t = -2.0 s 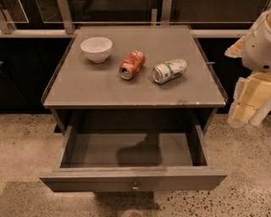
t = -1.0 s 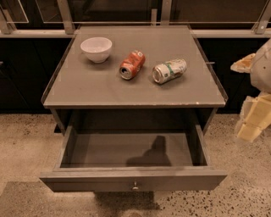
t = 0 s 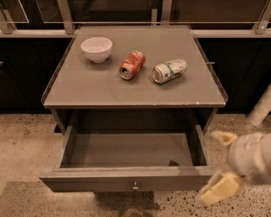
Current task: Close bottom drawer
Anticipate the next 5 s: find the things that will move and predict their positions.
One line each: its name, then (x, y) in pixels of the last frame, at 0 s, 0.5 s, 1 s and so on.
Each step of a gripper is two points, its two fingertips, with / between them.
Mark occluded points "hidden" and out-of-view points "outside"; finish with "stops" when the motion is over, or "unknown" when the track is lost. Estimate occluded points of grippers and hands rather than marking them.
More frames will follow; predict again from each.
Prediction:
robot gripper with yellow fingers: (212, 133)/(199, 201) (192, 167)/(181, 215) (193, 169)/(178, 209) (192, 170)/(180, 198) (183, 163)/(175, 180) (169, 152)/(166, 159) (164, 153)/(163, 157) (173, 180)/(172, 185) (179, 203)/(179, 208) (176, 204)/(176, 209) (173, 192)/(172, 195)

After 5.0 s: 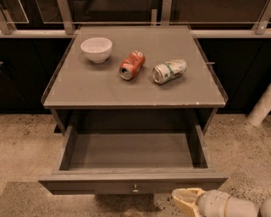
gray wooden drawer with metal knob: (134, 153) (134, 147) (134, 140) (134, 139) (134, 137) (134, 134) (134, 131) (134, 122) (133, 118) stops
robot gripper with yellow fingers: (173, 192)/(172, 195) (168, 177)/(167, 181) (169, 169)/(168, 173) (166, 167)/(164, 171) (163, 164)/(161, 167) (163, 160)/(161, 163) (163, 156)/(161, 159) (165, 150)/(163, 153) (166, 145)/(164, 148) (167, 144)/(165, 147) (167, 142)/(165, 145)

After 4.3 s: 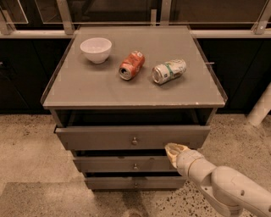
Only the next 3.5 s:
robot gripper with yellow fingers: (167, 145)/(165, 147) (167, 143)/(165, 145) (167, 141)/(165, 143) (177, 137)/(175, 139) (212, 138)/(210, 141) (217, 143)/(216, 146) (232, 139)/(211, 157) (244, 133)/(205, 167)

